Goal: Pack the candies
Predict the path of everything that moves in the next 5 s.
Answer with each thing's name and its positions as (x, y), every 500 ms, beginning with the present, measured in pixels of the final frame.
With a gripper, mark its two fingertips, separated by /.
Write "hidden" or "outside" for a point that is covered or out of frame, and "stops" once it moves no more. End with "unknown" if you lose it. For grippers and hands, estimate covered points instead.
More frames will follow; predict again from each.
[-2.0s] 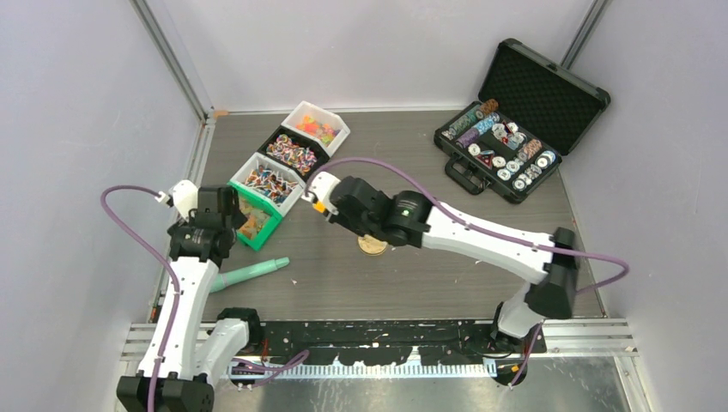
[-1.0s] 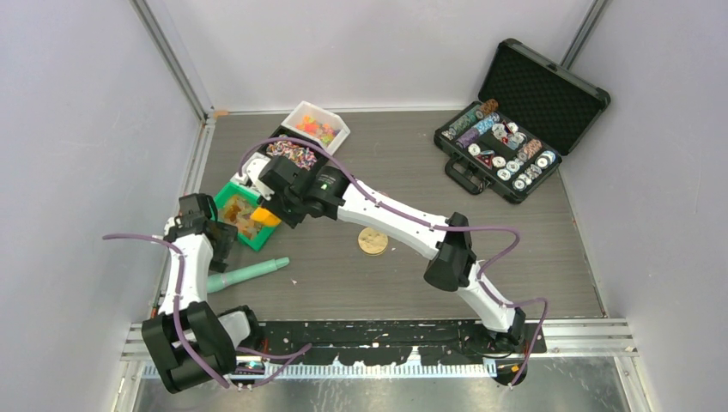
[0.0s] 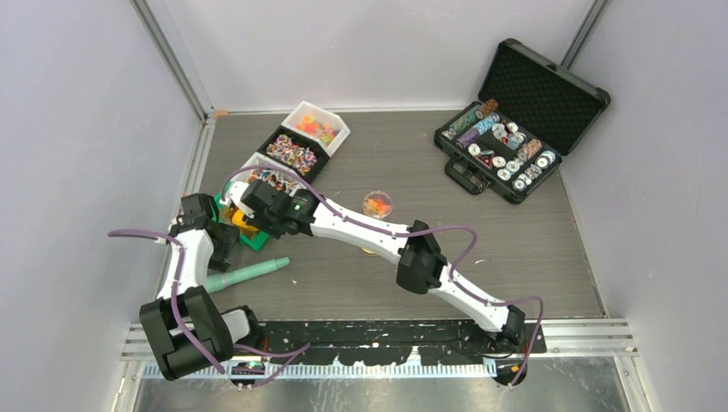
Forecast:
orange scoop: (247, 223) (243, 212) (240, 202) (242, 204) (244, 206) (247, 205) (249, 201) (247, 204) (240, 215) hidden hidden
robot's left gripper: (227, 264)/(234, 242) (211, 250)/(219, 223) (230, 243)/(236, 219) (221, 230)/(227, 207) (233, 230)/(237, 210) (230, 235)/(236, 211) (203, 232)/(215, 198) (192, 225)/(199, 198) (200, 218)/(205, 198) (210, 223)/(214, 206) (215, 226)/(218, 211)
robot's right gripper: (270, 228)/(274, 219) (270, 217)/(274, 208) (267, 210)/(271, 201) (275, 210)/(279, 201) (267, 214)/(271, 205) (259, 212)/(264, 204) (265, 202)/(270, 193) (270, 210)/(274, 201) (268, 218)/(272, 209) (269, 224)/(271, 215) (263, 224)/(264, 215)

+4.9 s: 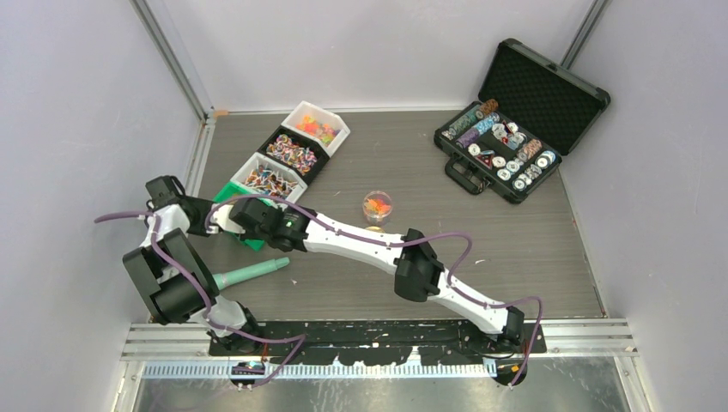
orange scoop: hidden hidden (240, 211) (239, 212) (239, 213) (247, 212) (255, 200) (264, 188) stops
black candy bin: (292, 154) (290, 152) (285, 148) (282, 147) (279, 146) (293, 153) stops
white bin of orange gummies: (315, 126) (312, 125) (306, 122) (302, 120) (297, 119) (316, 127) stops
robot's left gripper: (215, 225)/(218, 210) (219, 223)/(221, 210) (219, 219)/(219, 217) (220, 219)/(221, 216) (222, 221)/(224, 218) (225, 225)/(226, 221) (221, 222)/(228, 206) (222, 194)/(227, 171) (240, 194)/(242, 174) (243, 187)/(244, 183) (235, 198)/(239, 172)
robot's right gripper: (265, 224)/(266, 216) (260, 225)/(261, 217) (258, 227)/(260, 218) (257, 225)/(259, 217) (271, 226)/(273, 218) (276, 219)/(278, 210) (281, 215)/(285, 206) (290, 201)/(295, 193) (285, 197)/(289, 188) (278, 196)/(284, 188) (275, 189)/(281, 181)

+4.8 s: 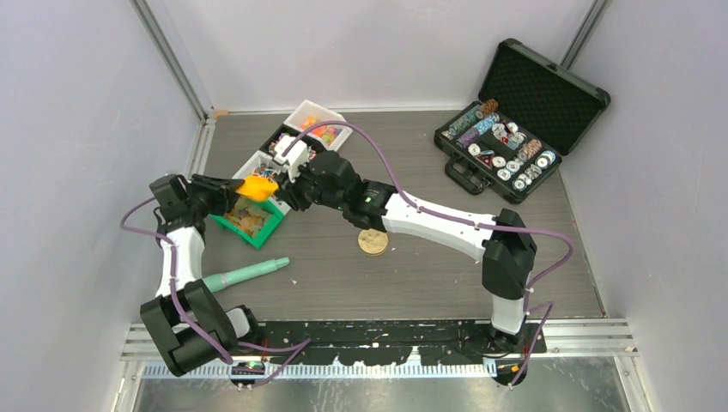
orange scoop: (263, 189) (259, 183) (263, 218) hidden hidden hidden (247, 209) (248, 213) (256, 213) (265, 209) (279, 199)
robot's left gripper: (241, 190)/(242, 180) (205, 191)/(219, 162) (199, 203)/(207, 187) (203, 203)/(208, 193) (208, 200)/(212, 191) (209, 197)/(212, 189) (210, 199)/(214, 191) (211, 201)/(215, 192) (209, 201)/(214, 189) (204, 197)/(210, 181) (200, 186)/(213, 158)
robot's right gripper: (276, 193)/(281, 185) (270, 186)/(276, 178) (271, 216)/(275, 207) (265, 224)/(267, 215) (258, 222)/(261, 214) (258, 226)/(261, 217) (268, 230)/(271, 222) (273, 229)/(277, 221) (277, 228)/(282, 221) (284, 225)/(289, 217) (297, 214)/(303, 207)

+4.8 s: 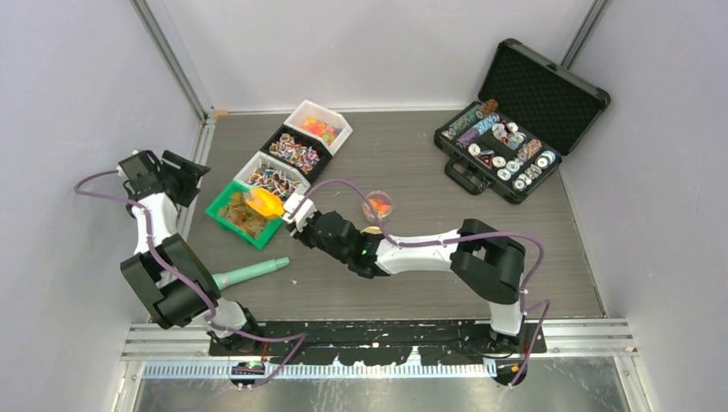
orange scoop: (270, 206) (294, 188) (320, 172) (366, 183) (386, 198) (390, 200) (387, 205) (386, 207) (386, 206) hidden hidden
robot's left gripper: (199, 188)/(207, 169) (207, 180)/(220, 153) (225, 171)/(240, 147) (254, 185)/(271, 167) (272, 203)/(295, 196) (270, 202)/(294, 196) (271, 203)/(295, 197) (271, 203)/(295, 197) (271, 203)/(295, 197) (271, 203)/(295, 197) (260, 212)/(287, 201)
robot's right gripper: (291, 221)/(297, 214) (307, 207)/(314, 200) (338, 197)/(346, 190) (384, 208)/(392, 200) (406, 221)/(414, 214) (406, 224)/(413, 216) (407, 228)/(413, 220) (404, 230)/(410, 222) (404, 230)/(409, 221) (406, 228)/(412, 219) (406, 221)/(409, 212)

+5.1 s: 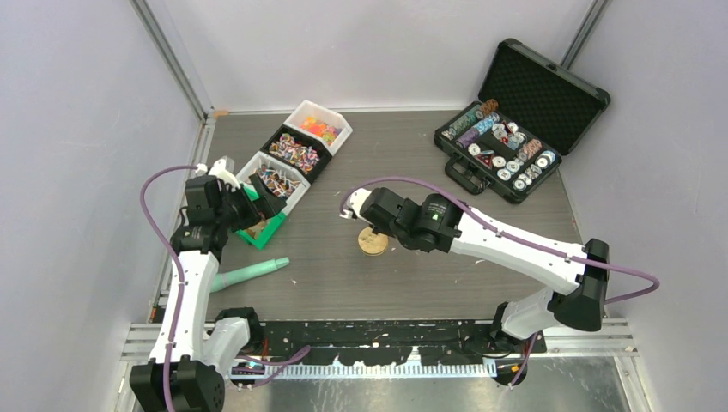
orange scoop: hidden (357, 211) (312, 194) (284, 207) (267, 222) hidden hidden (243, 200) (257, 208) (258, 210) (251, 209)
robot's left gripper: (257, 213)/(284, 202) (241, 209)/(262, 189) (195, 214)/(205, 192) (194, 217)/(200, 201) (198, 212)/(201, 202) (205, 212)/(208, 203) (204, 210)/(206, 202) (207, 207)/(208, 200) stops
robot's right gripper: (406, 221)/(410, 211) (399, 227)/(402, 217) (335, 198)/(339, 188) (293, 208)/(296, 198) (276, 222)/(279, 213) (268, 225)/(269, 216) (264, 225)/(266, 216) (265, 223)/(267, 214) (276, 223)/(275, 214) stops

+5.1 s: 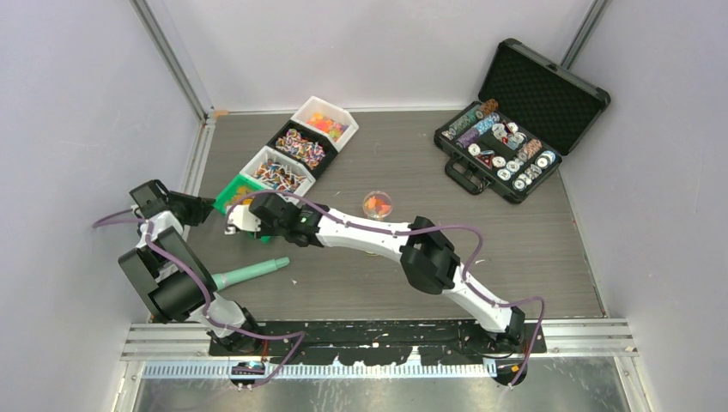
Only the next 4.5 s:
orange scoop: (249, 208) (250, 211) (252, 208) (257, 206) (265, 204) (290, 185) (326, 163) (383, 174) (402, 199) (400, 214)
robot's left gripper: (213, 205)/(213, 201) (213, 205)/(213, 201) (213, 205)/(213, 201) (213, 207)/(214, 201) (214, 212)/(215, 201) (204, 212)/(208, 181) (206, 191)/(210, 162) (226, 169)/(236, 144) (269, 163)/(288, 150) (278, 194)/(301, 188)
robot's right gripper: (275, 221)/(275, 212) (275, 219)/(277, 211) (278, 223)/(282, 215) (282, 220)/(287, 213) (288, 216)/(293, 210) (303, 210)/(308, 203) (351, 186)/(359, 179) (410, 203)/(419, 197) (427, 229)/(435, 223) (420, 235)/(427, 228)

